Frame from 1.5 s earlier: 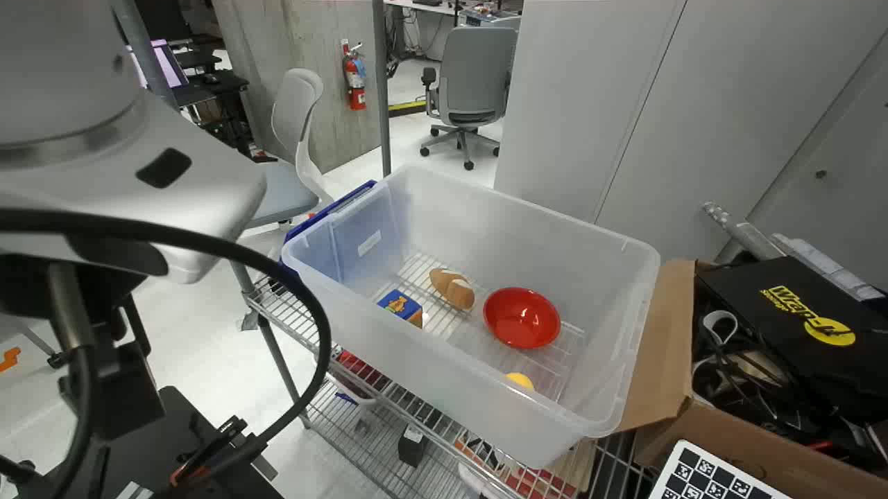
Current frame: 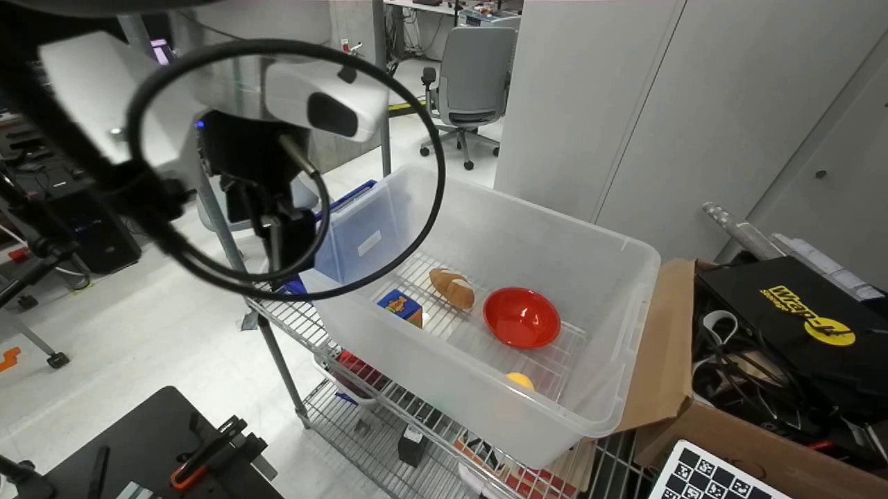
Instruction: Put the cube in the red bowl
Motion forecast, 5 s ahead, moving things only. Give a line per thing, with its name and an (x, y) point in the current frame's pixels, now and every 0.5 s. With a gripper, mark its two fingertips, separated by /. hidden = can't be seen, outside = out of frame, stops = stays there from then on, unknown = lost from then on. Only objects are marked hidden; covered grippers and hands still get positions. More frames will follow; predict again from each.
multicolored soft cube: (400, 316) (400, 316) (400, 316) (400, 316) (400, 316) (398, 317) (390, 305) (426, 273) (495, 264) (526, 289) (526, 313)
gripper: (280, 283)/(242, 225) (382, 278)/(345, 243) (429, 293)/(393, 272) (432, 310)/(396, 295) (422, 334)/(393, 324) (417, 340)/(408, 338) (403, 311)/(403, 311) (439, 265)/(439, 265) (523, 262)/(523, 262) (546, 291)/(546, 291) (540, 322)/(538, 321)

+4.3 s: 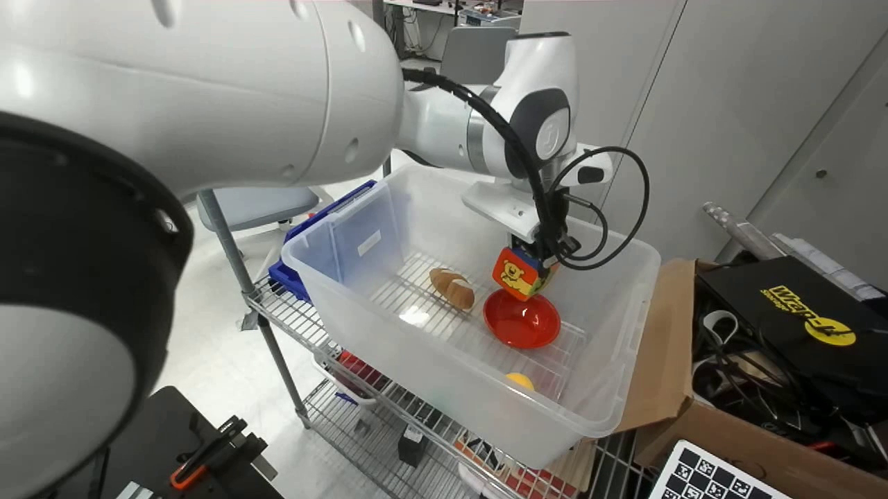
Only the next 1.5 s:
multicolored soft cube: (524, 272) (527, 309) (525, 315) (522, 319)
gripper: (543, 274)/(543, 274) (544, 310)/(544, 310) (534, 325)/(523, 317) (531, 316)/(507, 304)

